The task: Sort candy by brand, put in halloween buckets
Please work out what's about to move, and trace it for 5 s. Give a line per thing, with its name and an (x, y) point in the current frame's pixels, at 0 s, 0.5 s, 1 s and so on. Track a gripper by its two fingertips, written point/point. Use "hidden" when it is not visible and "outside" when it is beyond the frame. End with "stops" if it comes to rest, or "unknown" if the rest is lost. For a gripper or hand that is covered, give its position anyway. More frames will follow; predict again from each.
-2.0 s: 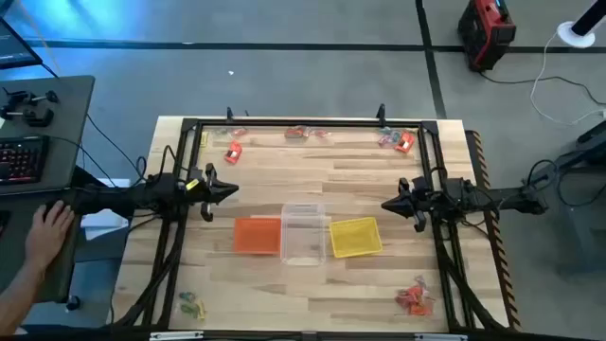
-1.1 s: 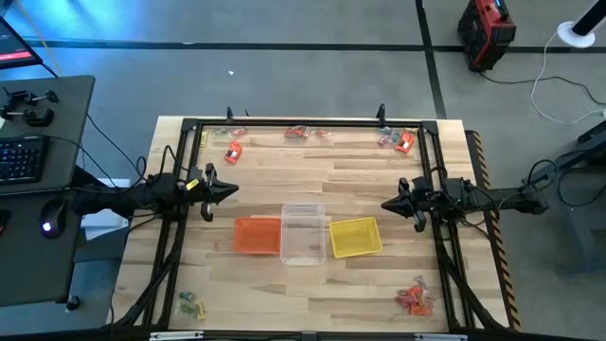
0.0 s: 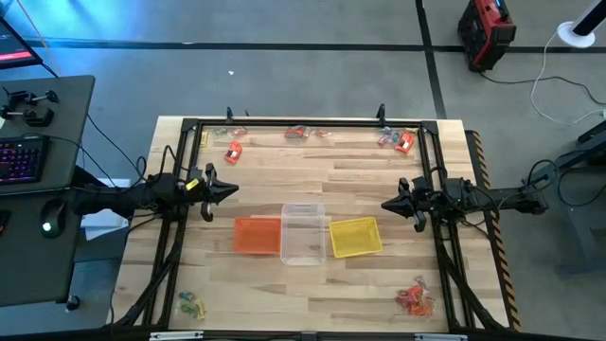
orange candy packet with white label: (233, 152) (233, 152) (233, 152) (233, 152) (233, 152) (233, 151) (233, 150) (241, 178) (252, 225) (251, 233) (251, 238)
robot's left gripper: (239, 188)/(239, 188) (231, 177)/(231, 177) (237, 152)/(237, 152) (234, 153)/(240, 154) (221, 154)/(230, 155) (224, 154)/(233, 156) (229, 159)/(230, 159) (248, 178)/(248, 178) (242, 235)/(242, 235) (245, 238)/(246, 241) (269, 163)/(273, 170)

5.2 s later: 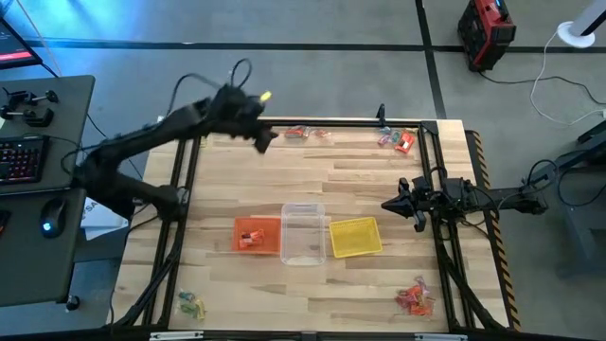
orange and brown candy packet: (294, 133) (294, 133) (294, 133) (294, 133) (289, 136) (280, 140) (279, 140) (279, 140) hidden hidden hidden
robot's left gripper: (273, 128)/(278, 134) (285, 125)/(291, 132) (283, 129)/(289, 136) (286, 133)/(287, 135) (287, 127)/(287, 127) (286, 137)/(286, 138) (287, 136)/(291, 142) (284, 138)/(288, 144) (280, 142)/(280, 142) (276, 174)/(276, 174) (252, 242)/(252, 242)

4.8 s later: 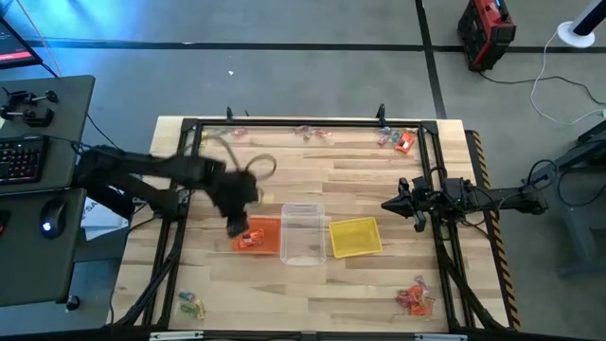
robot's left gripper: (246, 230)/(246, 230) (256, 236)/(257, 238) (260, 185)/(261, 193) (271, 132)/(273, 136) (265, 118)/(269, 121) (262, 123)/(267, 126) (261, 127)/(265, 131) stops
robot's right gripper: (382, 206)/(382, 206) (382, 206)/(382, 206) (382, 206)/(382, 206) (397, 158)/(397, 158) (397, 143)/(397, 143) (393, 129)/(393, 129) (400, 146)/(410, 147) (396, 147)/(409, 148) (397, 147)/(408, 148) (404, 155)/(405, 155) (399, 151)/(399, 151)

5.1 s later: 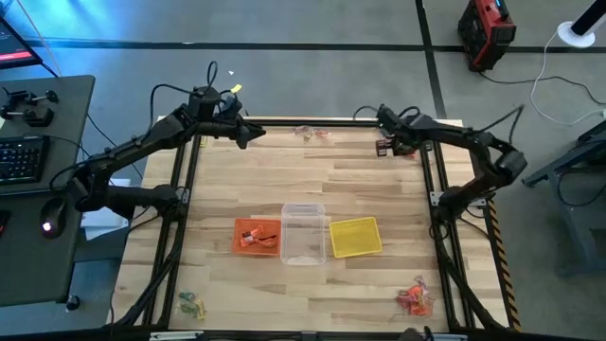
orange candy packet with white label: (408, 150) (408, 150) (405, 153) (398, 161) (379, 187) hidden hidden hidden hidden (268, 220) (253, 239)
robot's left gripper: (262, 128)/(266, 132) (262, 128)/(266, 132) (262, 128)/(266, 132) (262, 128)/(266, 132) (262, 128)/(266, 132) (262, 128)/(266, 132) (262, 128)/(266, 132) (261, 126)/(265, 129) (262, 127)/(266, 131) (263, 143)/(263, 149) (248, 143)/(248, 148)
robot's right gripper: (400, 151)/(400, 151) (412, 146)/(412, 146) (406, 146)/(406, 146) (391, 165)/(391, 165) (371, 180)/(371, 180) (372, 192)/(382, 186) (376, 188)/(388, 182) (381, 179)/(381, 179) (314, 193)/(314, 193) (269, 220)/(269, 220) (260, 239)/(260, 230)

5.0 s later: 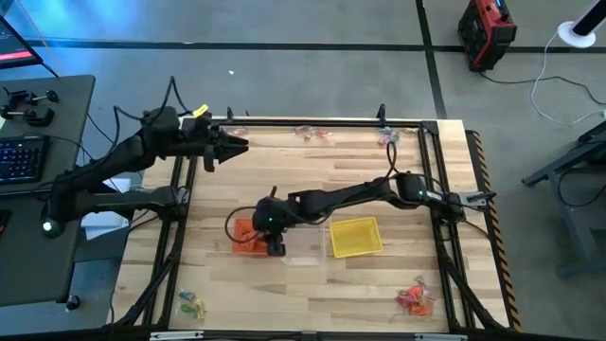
robot's right gripper: (260, 239)/(260, 230) (303, 243)/(302, 228) (395, 283)/(406, 275) (408, 290)/(424, 289) (407, 294)/(420, 293) (406, 294)/(416, 293) (410, 286)/(411, 286) (405, 266)/(405, 266) (409, 277)/(410, 276) (402, 271)/(408, 270) (391, 267)/(396, 263)

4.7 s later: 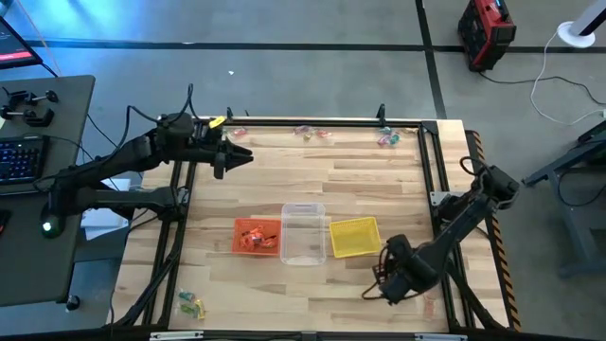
orange candy packet: hidden hidden hidden (409, 241) (338, 236) (279, 233) (264, 237) (251, 240) stops
robot's left gripper: (252, 153)/(253, 158) (252, 154)/(253, 158) (252, 154)/(253, 158) (252, 154)/(253, 158) (252, 168)/(251, 174) (248, 185)/(246, 192) (245, 181)/(243, 188) (235, 198)/(232, 205) (230, 251)/(228, 260) (198, 320)/(190, 330) (207, 303)/(200, 312)
robot's right gripper: (395, 268)/(402, 266) (391, 275)/(395, 270) (390, 272)/(393, 269) (392, 268)/(392, 268) (328, 244)/(328, 244) (261, 234)/(261, 234) (256, 235)/(259, 228) (294, 230)/(296, 216) (364, 207)/(373, 196) (376, 226)/(381, 214) (369, 236)/(375, 225)

